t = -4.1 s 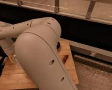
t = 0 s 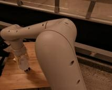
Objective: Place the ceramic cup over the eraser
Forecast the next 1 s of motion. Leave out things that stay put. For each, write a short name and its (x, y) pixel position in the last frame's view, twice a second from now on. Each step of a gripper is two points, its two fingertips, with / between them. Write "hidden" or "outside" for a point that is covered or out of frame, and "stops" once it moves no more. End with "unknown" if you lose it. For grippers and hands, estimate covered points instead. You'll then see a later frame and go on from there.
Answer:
robot's right gripper: (25, 62)/(25, 62) (24, 62)/(25, 62) (21, 63)/(29, 59)

